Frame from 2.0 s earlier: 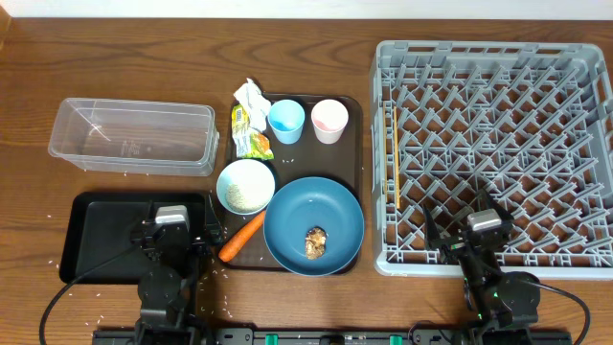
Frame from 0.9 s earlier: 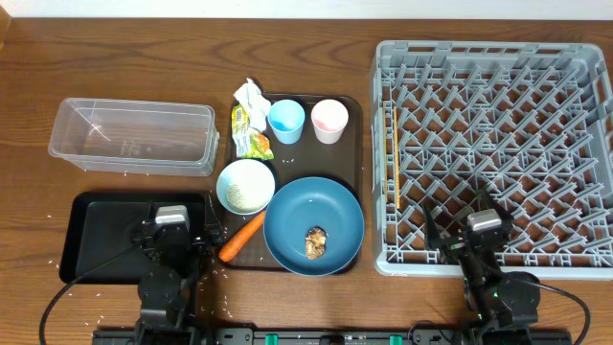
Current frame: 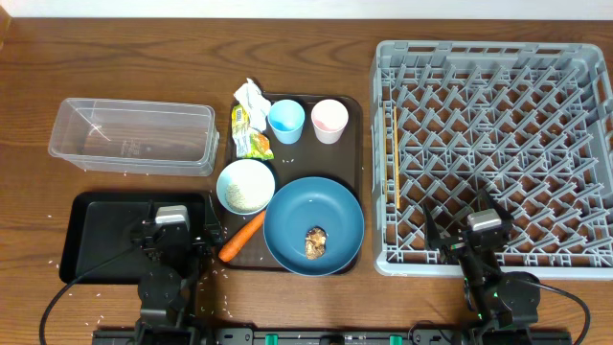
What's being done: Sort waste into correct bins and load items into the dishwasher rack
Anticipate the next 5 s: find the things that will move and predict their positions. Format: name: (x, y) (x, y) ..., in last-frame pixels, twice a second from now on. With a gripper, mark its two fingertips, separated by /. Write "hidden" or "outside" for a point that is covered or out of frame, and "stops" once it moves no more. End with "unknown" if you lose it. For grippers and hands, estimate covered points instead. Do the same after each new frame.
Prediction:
light blue cup: (286, 121) (286, 121) (286, 121) (286, 121) (286, 121) (287, 121) (288, 122) (291, 125) (303, 137) (311, 148) (311, 151)
robot's left gripper: (154, 204)/(207, 198) (180, 188)/(234, 197) (189, 140)/(243, 151) (219, 113)/(264, 112) (249, 102)/(292, 105) (267, 113)/(282, 114) (277, 121)/(278, 121) (271, 117)/(272, 117) (292, 122)/(293, 122) (305, 132)/(305, 133) (308, 136)/(309, 137)
robot's right gripper: (425, 204)/(476, 190) (416, 208)/(465, 189) (429, 177)/(482, 160) (408, 161)/(452, 152) (404, 165)/(447, 156) (401, 167)/(443, 160) (401, 167)/(443, 161) (401, 162)/(443, 157) (374, 161)/(386, 127) (339, 201)/(338, 154) (327, 191)/(333, 148)

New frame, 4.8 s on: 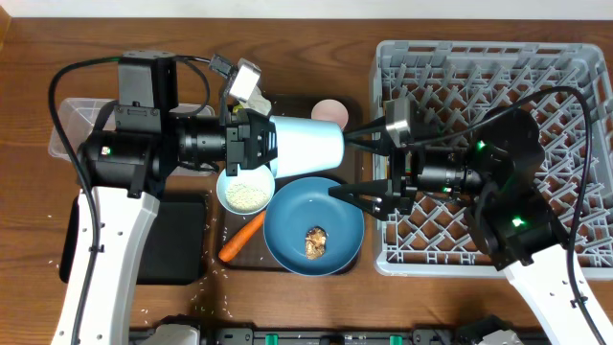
light blue cup: (306, 146) (318, 160) (329, 172) (345, 166) (434, 138) (551, 179) (562, 209) (550, 212) stops
robot's left gripper: (303, 131)/(303, 132) (309, 141)/(309, 141) (329, 155)/(329, 156) (315, 134)/(327, 152) (259, 110)/(283, 122) (259, 111)/(283, 123) (259, 113)/(283, 124) (259, 114)/(283, 124) (285, 110)/(322, 125) (303, 98)/(333, 109) (314, 120)/(319, 122)
robot's right gripper: (329, 189)/(334, 143) (333, 187)/(338, 136) (330, 205)/(326, 151) (331, 189)/(331, 156) (436, 134)/(451, 130) (558, 185)/(575, 207) (570, 204)/(586, 230) (551, 191)/(570, 228) (527, 152)/(555, 181) (511, 156)/(542, 185) (512, 159)/(545, 188)

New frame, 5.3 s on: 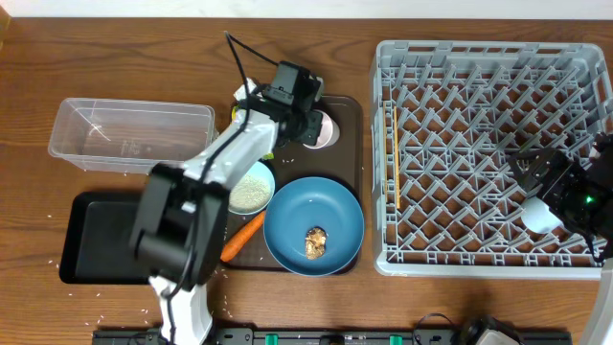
pink cup: (320, 129) (309, 127) (292, 141) (296, 146) (301, 151) (321, 145) (475, 135) (588, 162) (598, 191) (601, 212) (596, 218)
robot's left gripper: (312, 124)/(314, 124) (295, 104)/(296, 104) (301, 125)/(301, 126) (314, 138)/(314, 139) (314, 138)/(314, 138) (302, 113)/(309, 130) (275, 97)/(289, 110) (275, 98)/(289, 110) (275, 102)/(289, 113) (275, 102)/(289, 113) (233, 128)/(266, 135)
robot's right gripper: (512, 159)/(545, 188) (454, 161)/(485, 158) (363, 198)/(367, 143) (325, 192)/(334, 127) (300, 179)/(302, 135) (324, 169)/(333, 136) (470, 147)/(498, 146) (583, 166)/(605, 189) (611, 196)/outside (606, 193)/outside (573, 141)/(598, 169)

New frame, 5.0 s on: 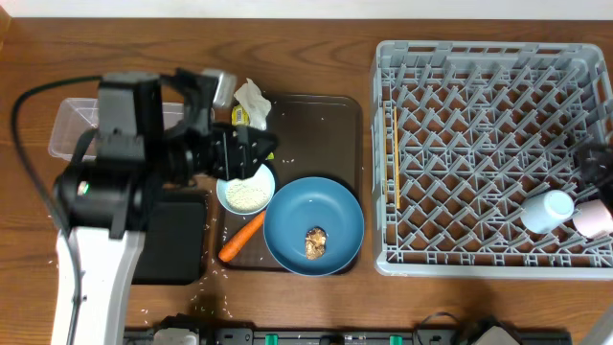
crumpled white napkin: (253, 103) (253, 103) (253, 103) (253, 105) (253, 110) (253, 115) (227, 128) (192, 144) (177, 152) stops
yellow snack wrapper: (250, 133) (250, 133) (250, 133) (250, 133) (252, 131) (253, 129) (254, 128) (254, 128) (254, 128) (258, 131) (254, 119)
robot's left gripper: (240, 125)/(272, 133) (200, 139)/(238, 139) (236, 97)/(269, 100) (240, 102)/(265, 104) (260, 104)/(261, 104) (255, 90)/(256, 90) (160, 104)/(161, 103) (160, 115)/(180, 103) (251, 120)/(276, 122) (255, 132)/(265, 133) (254, 113)/(255, 113)
robot's right gripper: (580, 145)/(602, 174) (465, 142)/(498, 146) (450, 150)/(483, 155) stops

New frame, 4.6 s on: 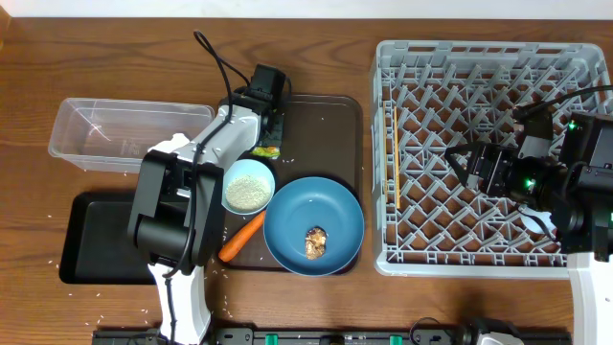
yellow snack wrapper: (260, 132) (252, 115) (216, 127) (172, 148) (172, 148) hidden (172, 148) stops
light blue bowl of rice: (245, 187) (245, 187) (245, 187) (245, 187) (245, 187) (245, 187) (246, 185) (246, 182) (247, 178) (244, 185) (244, 174)
robot's left gripper: (260, 135)/(261, 135) (248, 102)/(249, 102) (161, 122)/(162, 121) (162, 120)/(163, 117) (195, 164)/(213, 158) (212, 210)/(231, 207) (224, 236)/(252, 236) (229, 242)/(254, 242) (242, 246)/(255, 246) (241, 258)/(252, 258) (237, 246)/(247, 245)

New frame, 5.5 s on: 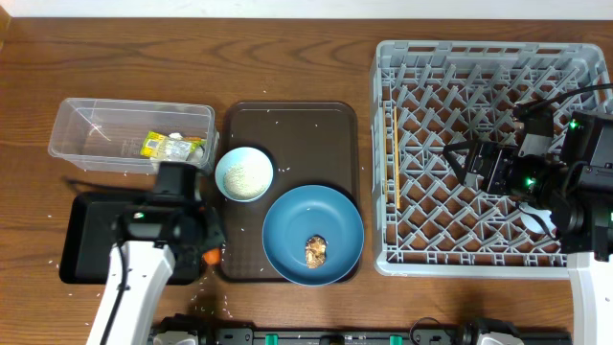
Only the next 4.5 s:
orange carrot: (198, 228) (161, 215) (160, 219) (166, 216) stops
robot's left gripper: (207, 239)/(216, 235) (165, 221)/(171, 212) (167, 233)/(177, 212) (181, 171)/(203, 160) (242, 160)/(266, 162) (263, 164)/(283, 170) (258, 172)/(276, 177) (248, 220)/(268, 223) (262, 235)/(280, 239) (272, 231)/(273, 231)

